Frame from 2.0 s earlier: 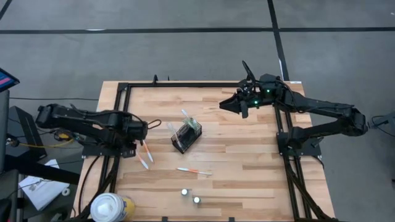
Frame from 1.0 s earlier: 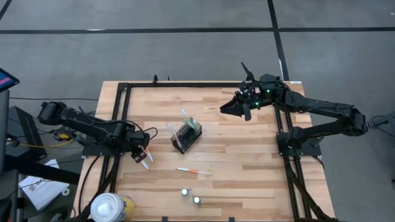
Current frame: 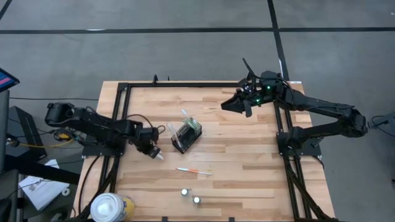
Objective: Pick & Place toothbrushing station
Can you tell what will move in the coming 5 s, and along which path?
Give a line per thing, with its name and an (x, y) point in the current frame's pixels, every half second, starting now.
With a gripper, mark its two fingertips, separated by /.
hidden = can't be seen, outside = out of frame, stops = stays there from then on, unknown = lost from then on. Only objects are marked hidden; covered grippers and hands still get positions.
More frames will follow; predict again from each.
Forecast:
orange and white toothbrush: (151, 152) (152, 143) (152, 134) (152, 126) stops
orange and white toothbrush: (152, 149) (152, 141) (153, 132) (153, 123) stops
robot's left gripper: (150, 152)/(150, 152) (153, 139)/(153, 139) (155, 136)/(155, 136) (160, 117)/(162, 115) (150, 115)/(153, 112) (148, 117)/(151, 108) (144, 122)/(146, 114) (136, 126)/(139, 121) (140, 129)/(142, 123) (139, 125)/(141, 119) (138, 120)/(140, 113)
robot's right gripper: (221, 108)/(221, 106) (221, 108)/(221, 105) (221, 108)/(221, 105) (222, 107)/(222, 104) (225, 112)/(223, 109) (228, 117)/(226, 113) (231, 118)/(228, 115) (232, 119)/(229, 116) (228, 122)/(225, 119) (227, 115)/(224, 113) (226, 115)/(223, 113)

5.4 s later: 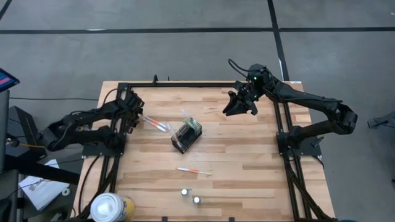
orange and white toothbrush: (152, 123) (152, 125) (151, 125) (148, 115) (146, 97) (148, 87) (168, 111) (177, 123) (178, 126) (178, 130) (177, 133)
robot's left gripper: (139, 121)/(142, 115) (143, 117)/(143, 116) (144, 112)/(144, 112) (141, 90)/(141, 90) (146, 76)/(146, 76) (145, 78)/(145, 78) (173, 111)/(173, 111) (181, 114)/(181, 114) (182, 119)/(182, 119) (181, 120)/(181, 120) (179, 122)/(179, 122)
robot's right gripper: (226, 115)/(223, 113) (225, 115)/(223, 113) (225, 115)/(223, 113) (225, 113)/(222, 111) (215, 91)/(215, 89) (214, 83)/(214, 82) (212, 86)/(212, 85) (212, 87)/(212, 85) (211, 90)/(211, 88) stops

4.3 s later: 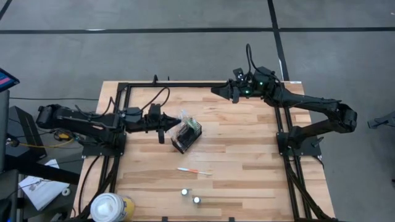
orange and white toothbrush: (178, 128) (177, 131) (177, 136) (178, 139) stops
robot's left gripper: (181, 121)/(181, 121) (180, 121)/(180, 121) (177, 125)/(177, 125) (177, 127)/(177, 127) (176, 126)/(177, 129) (167, 117)/(167, 122) (156, 110)/(155, 116) (147, 97)/(149, 101) (144, 103)/(146, 102) (155, 117)/(158, 115) (151, 115)/(155, 110)
robot's right gripper: (211, 90)/(211, 89) (211, 91)/(211, 90) (211, 92)/(211, 91) (211, 93)/(211, 92) (210, 95)/(210, 94) (211, 96)/(210, 95) (211, 95)/(210, 93) (209, 93)/(209, 90) (212, 81)/(212, 79) (219, 77)/(218, 75) (220, 80)/(219, 77)

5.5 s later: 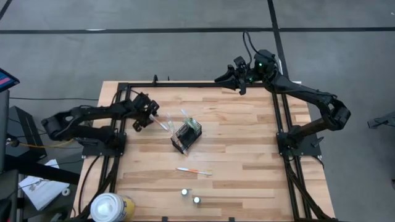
orange and white toothbrush: (157, 121) (157, 121) (157, 114) (149, 92) (150, 84) (170, 102) (179, 117) (183, 124) (184, 126) (178, 129) (174, 129)
robot's left gripper: (154, 121)/(158, 116) (156, 123)/(159, 120) (159, 120)/(160, 120) (157, 93)/(157, 93) (141, 80)/(141, 80) (166, 96)/(166, 96) (181, 109)/(181, 109) (180, 119)/(180, 119) (187, 127)/(187, 127) (192, 137)/(192, 138) (179, 134)/(180, 134)
robot's right gripper: (216, 84)/(214, 81) (216, 83)/(214, 80) (216, 87)/(214, 85) (215, 90)/(212, 87) (213, 80)/(212, 78) (211, 80)/(210, 79) (208, 86)/(207, 84) (207, 89)/(206, 88) (207, 93)/(206, 91) (206, 106)/(203, 102) (206, 116)/(203, 113)

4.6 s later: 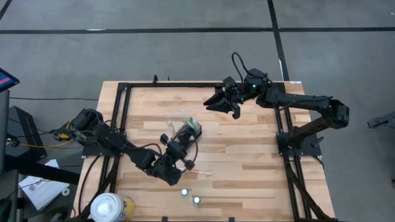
robot's left gripper: (191, 140)/(191, 140) (178, 134)/(178, 134) (177, 134)/(177, 134) (181, 134)/(181, 134) (181, 128)/(181, 129) (182, 132)/(182, 132) (182, 133)/(182, 133) (182, 134)/(182, 134) (184, 139)/(184, 139) (184, 142)/(185, 142) (185, 144)/(185, 144)
robot's right gripper: (206, 108)/(204, 104) (206, 118)/(203, 114) (205, 116)/(202, 112) stops

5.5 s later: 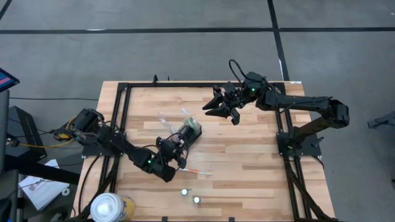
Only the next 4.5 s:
robot's left gripper: (183, 143)/(185, 145) (180, 139)/(186, 144) (173, 136)/(179, 142) (175, 126)/(181, 132) (181, 143)/(183, 152) (189, 149)/(189, 159) (203, 149)/(203, 157) (206, 163)/(206, 172) (205, 168)/(205, 176) (208, 168)/(208, 176)
robot's right gripper: (205, 114)/(203, 109) (205, 113)/(203, 109) (206, 105)/(204, 101) (207, 99)/(205, 95) (206, 97)/(204, 94) (204, 107)/(202, 104) (205, 106)/(202, 103) (207, 104)/(204, 101) stops

